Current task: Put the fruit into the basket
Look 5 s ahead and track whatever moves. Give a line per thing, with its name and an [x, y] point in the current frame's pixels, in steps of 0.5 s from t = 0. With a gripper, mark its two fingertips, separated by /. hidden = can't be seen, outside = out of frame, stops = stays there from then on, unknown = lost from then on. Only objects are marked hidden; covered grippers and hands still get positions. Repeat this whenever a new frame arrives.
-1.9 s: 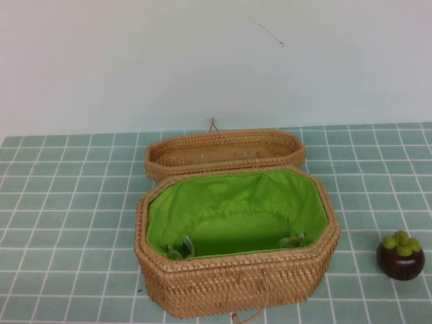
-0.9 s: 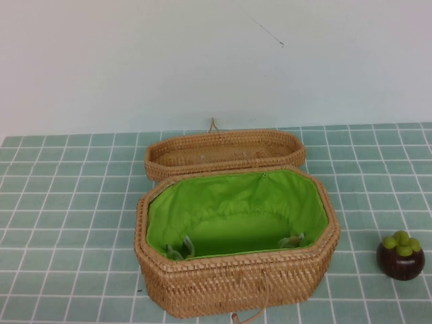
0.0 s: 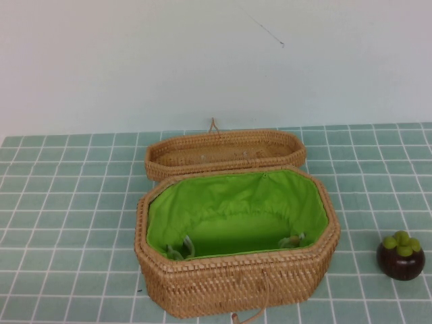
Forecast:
dark purple mangosteen: [400, 257] [400, 257] [400, 257] [400, 257] [400, 257] [400, 257] [400, 257] [400, 257] [400, 257] [396, 257] [383, 226]
robot's right gripper: outside outside outside outside outside outside outside [403, 241]/outside [394, 237]/outside [386, 256]/[429, 249] [375, 263]/[416, 258]

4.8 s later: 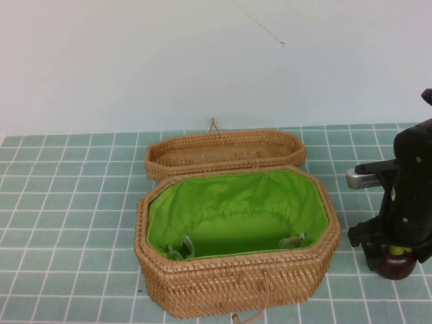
dark purple mangosteen: [394, 257] [367, 181] [312, 163] [254, 217] [256, 234] stops
robot's right gripper: [376, 263]/[419, 257] [368, 224]/[409, 218] [274, 159]/[314, 151] [241, 236]/[275, 224] [241, 247]/[281, 232] [230, 190]/[264, 177] [329, 46]/[329, 46] outside outside outside outside

